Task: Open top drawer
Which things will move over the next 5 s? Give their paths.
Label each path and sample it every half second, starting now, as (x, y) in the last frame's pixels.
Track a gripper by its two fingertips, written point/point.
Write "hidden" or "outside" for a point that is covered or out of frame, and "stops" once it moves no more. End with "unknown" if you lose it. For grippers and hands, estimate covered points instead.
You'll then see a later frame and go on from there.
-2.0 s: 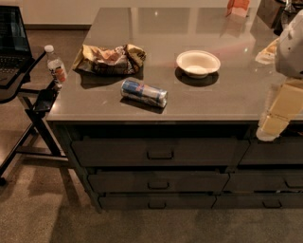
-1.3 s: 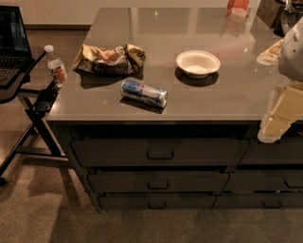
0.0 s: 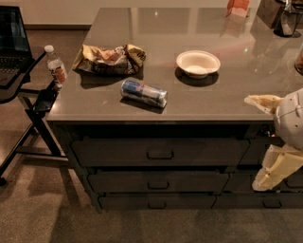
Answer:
robot gripper: (245, 100)/(256, 188) (220, 117)/(233, 201) (208, 128)/(218, 205) (204, 131)/(210, 202) (205, 128)/(208, 195) (207, 127)/(205, 188) (207, 128)/(203, 185) (204, 129)/(200, 185) (201, 131)/(197, 185) (198, 132)/(194, 185) (196, 133)/(192, 177)

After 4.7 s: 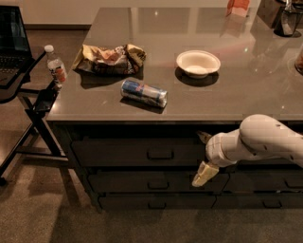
gray top drawer: (160, 152) (160, 152) (160, 152) (160, 152) (160, 152) (160, 154) (160, 155) (160, 155) (160, 156) (160, 157) (160, 159)
robot gripper: (197, 132)/(194, 185) (195, 134)/(191, 173) (194, 135)/(191, 161) (194, 135)/(191, 154) (194, 135)/(191, 154) (192, 139)/(190, 156) (192, 140)/(190, 156) (192, 140)/(190, 157) (191, 142)/(190, 159) (191, 145)/(190, 161) (192, 149)/(191, 165)

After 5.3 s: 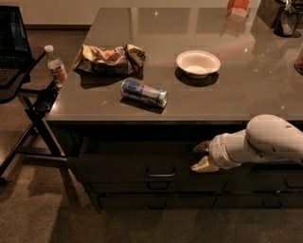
gray top drawer: (160, 160) (160, 162) (160, 163) (160, 164) (160, 167) (159, 170) (160, 172) (160, 173) (160, 172) (160, 171) (160, 176)
robot gripper: (192, 151)/(191, 168) (193, 155)/(192, 173) (194, 156)/(192, 174) (194, 156)/(192, 176) (196, 164)/(195, 184) (196, 169)/(195, 188) (197, 174)/(196, 194) (197, 177)/(196, 196) (197, 175)/(196, 195) (199, 171)/(196, 195) (203, 182)/(202, 203)

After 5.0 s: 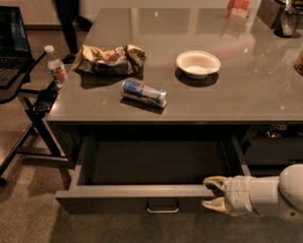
gray top drawer: (160, 176) (160, 179) (160, 182) (160, 184) (160, 183) (160, 182) (160, 182) (160, 186) (160, 187) (160, 187) (160, 185)
robot gripper: (203, 182)/(202, 203) (204, 188)/(202, 210) (205, 194)/(203, 217) (206, 198)/(205, 221) (206, 197)/(205, 219) (206, 194)/(204, 216) (206, 194)/(205, 215) (208, 202)/(207, 225) (209, 205)/(208, 228) (210, 200)/(208, 230) (215, 187)/(210, 238)

